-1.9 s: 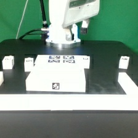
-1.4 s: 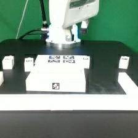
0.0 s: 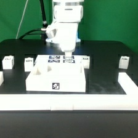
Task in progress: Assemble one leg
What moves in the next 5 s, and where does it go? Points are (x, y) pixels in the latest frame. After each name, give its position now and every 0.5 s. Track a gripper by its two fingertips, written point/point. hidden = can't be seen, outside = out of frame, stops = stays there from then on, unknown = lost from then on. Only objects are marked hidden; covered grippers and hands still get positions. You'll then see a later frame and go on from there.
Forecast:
white square tabletop: (57, 77) (57, 77) (57, 77) (57, 78) (61, 78) (72, 80) (78, 81) (86, 84) (94, 86) stops
robot gripper: (68, 63)/(69, 53) (63, 76)/(64, 64) (62, 75)/(64, 68) (63, 72)/(63, 70) (65, 72)/(65, 69) (71, 72)/(71, 70) (76, 73)/(75, 70) (84, 75)/(83, 72) (92, 78)/(91, 75) (93, 80)/(89, 71) (93, 80)/(88, 68)

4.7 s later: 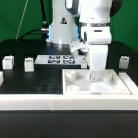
robot gripper: (93, 81)/(88, 69) (93, 79)/(88, 67) (94, 64)/(91, 54) (91, 60)/(100, 54) (101, 59)/(121, 56) (108, 58)/(133, 57) (112, 57)/(137, 57) (112, 57)/(136, 58) (111, 57)/(135, 58) (111, 58)/(135, 60) (114, 59)/(137, 61)

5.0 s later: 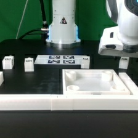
white table leg with markers: (124, 62) (125, 62) (123, 58) (119, 53) (113, 48) (109, 44) (109, 46) (108, 47) (110, 51) (116, 58) (118, 63)
robot gripper: (114, 59)/(137, 61) (120, 60)/(130, 61) (117, 56)/(128, 56) (113, 51)/(124, 51) (107, 46)/(119, 45) (102, 41)/(115, 40) (102, 42)/(115, 40) (100, 42)/(113, 40) (102, 46)/(116, 44) (107, 53)/(121, 51) (109, 58)/(124, 55)

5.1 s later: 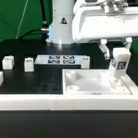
white square tabletop: (94, 86) (93, 85) (90, 84) (88, 83) (88, 83) (88, 83) (88, 83) (88, 83) (88, 83) (88, 83) (91, 83)
white table leg with markers: (119, 64) (120, 72) (117, 73) (111, 73) (110, 73) (110, 73) (110, 73) (110, 73) (110, 73) (111, 73) (113, 73)
robot gripper: (110, 59)/(125, 56) (111, 67)/(126, 64) (108, 68)/(122, 65) (101, 69)/(120, 67) (96, 70)/(125, 68) (94, 66)/(122, 63) (96, 62)/(124, 59) (96, 65)/(124, 60) (97, 66)/(125, 60) (102, 65)/(122, 61) (106, 64)/(122, 63)

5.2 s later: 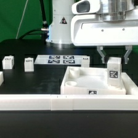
white square tabletop: (93, 82) (96, 85) (98, 86) stops
white table leg with markers: (114, 73) (118, 73) (121, 73) (122, 74) stops
robot gripper: (107, 63)/(123, 64) (111, 61)/(125, 65) (114, 60)/(130, 67) (112, 62)/(135, 67) (107, 66)/(137, 65) (110, 69)/(137, 65) (114, 69)/(133, 67) (113, 69)/(131, 69) (115, 67)/(130, 71) (116, 66)/(131, 72) (111, 68)/(137, 70)

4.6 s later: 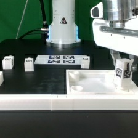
robot gripper: (117, 66)/(131, 72) (110, 68)/(137, 70) (109, 71)/(137, 67) (112, 72)/(133, 68) (113, 72)/(130, 70) (113, 70)/(131, 73) (113, 69)/(132, 76) (112, 69)/(133, 76) (110, 70)/(136, 71) (110, 71)/(137, 68) (114, 71)/(133, 69)

